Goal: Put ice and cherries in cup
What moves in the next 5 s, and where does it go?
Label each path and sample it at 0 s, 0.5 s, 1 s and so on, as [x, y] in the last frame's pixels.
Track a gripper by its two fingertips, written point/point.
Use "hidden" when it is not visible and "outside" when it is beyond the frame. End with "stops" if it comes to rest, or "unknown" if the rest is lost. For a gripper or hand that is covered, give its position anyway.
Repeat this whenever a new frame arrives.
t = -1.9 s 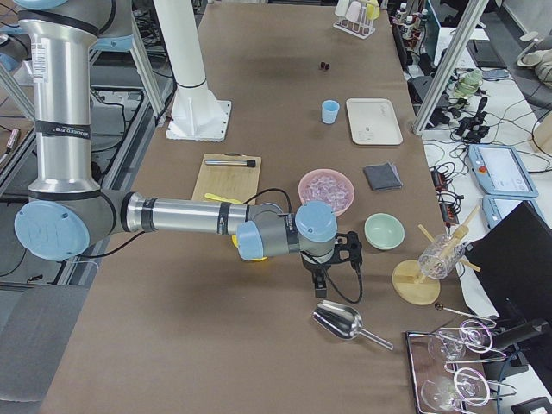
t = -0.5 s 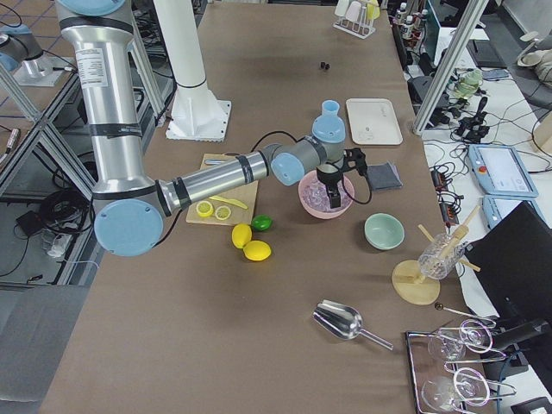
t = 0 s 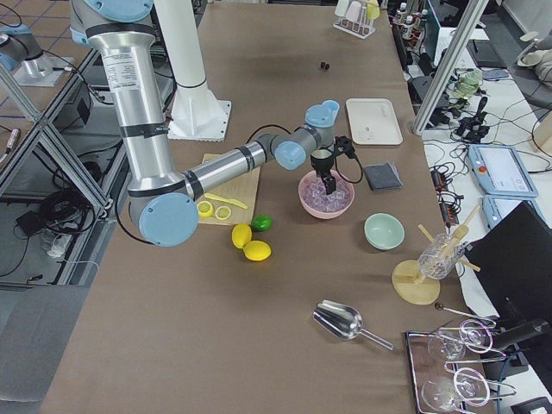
clear ice cube: [333, 204] [333, 204] [333, 204] [333, 204] [333, 203] [332, 202] [330, 171] [328, 128] [331, 112] hidden hidden
robot's right gripper: [320, 176]/[329, 193] [324, 189]/[339, 199] [326, 204]/[342, 209] [326, 204]/[340, 208] [325, 207]/[336, 210] [328, 204]/[333, 206] [332, 174]/[337, 177] [325, 120]/[328, 124] [330, 101]/[332, 105] [331, 100]/[333, 104] [328, 114]/[336, 127]

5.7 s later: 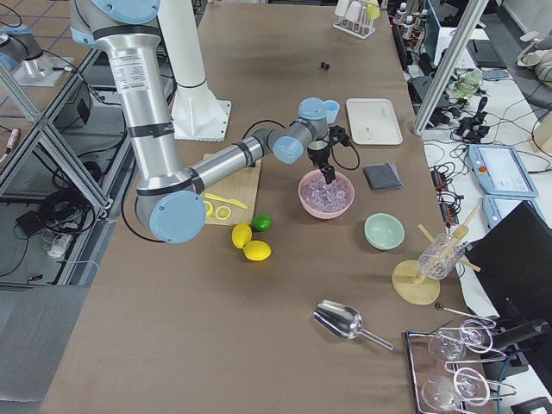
clear ice cube: [323, 205] [323, 205] [323, 205] [325, 195] [328, 184] [328, 142] [329, 100] [330, 103] [330, 106] hidden hidden
robot's left gripper: outside outside outside outside outside outside outside outside outside outside [309, 9]/[310, 14]
robot's right gripper: [316, 169]/[328, 185] [310, 188]/[322, 204] [312, 192]/[322, 206] [314, 193]/[319, 202] [322, 168]/[327, 177] [324, 118]/[327, 125] [329, 93]/[330, 100] [329, 94]/[329, 102] [330, 90]/[332, 105] [331, 109]/[335, 127] [330, 155]/[340, 178]

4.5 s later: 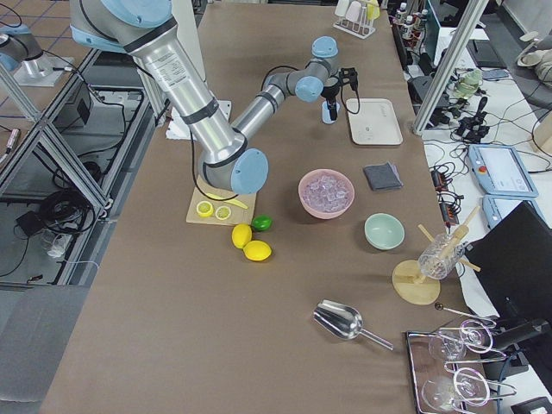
robot's left gripper: outside [309, 8]/[310, 12] [315, 28]/[315, 33] [327, 53]/[326, 60] [328, 63]/[327, 69] [328, 64]/[327, 69] [329, 63]/[327, 68] [328, 64]/[327, 67] [330, 63]/[329, 65] [335, 57]/[334, 59] [341, 56]/[342, 58]
robot's right gripper: [331, 107]/[335, 125] [330, 152]/[340, 174] [314, 210]/[327, 236] [296, 246]/[308, 274] [290, 256]/[302, 285] [289, 259]/[300, 289] [287, 265]/[297, 295] [286, 265]/[297, 295] [286, 266]/[297, 296] [286, 266]/[297, 296] [286, 270]/[295, 301]

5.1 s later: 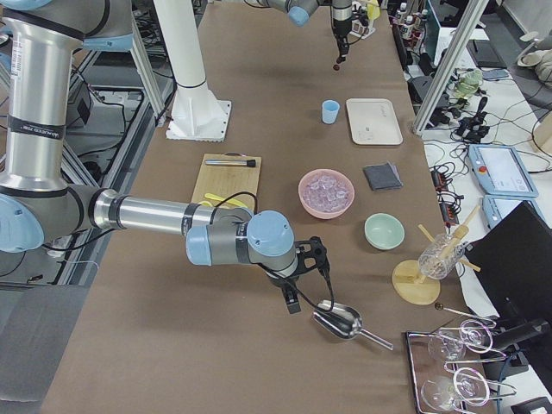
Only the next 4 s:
pair of dark cherries: [336, 65] [335, 78] [335, 90] [335, 98] [332, 103] [330, 109] stops
robot's left gripper: [341, 58]/[342, 61] [338, 70]/[340, 72] [339, 84]/[341, 86] [338, 89]/[340, 91] [335, 83]/[343, 92] [333, 60]/[340, 69] [328, 22]/[332, 30] [315, 2]/[317, 9] outside/[302, 6]
robot's right gripper: [286, 272]/[295, 303] [295, 267]/[301, 299] stops

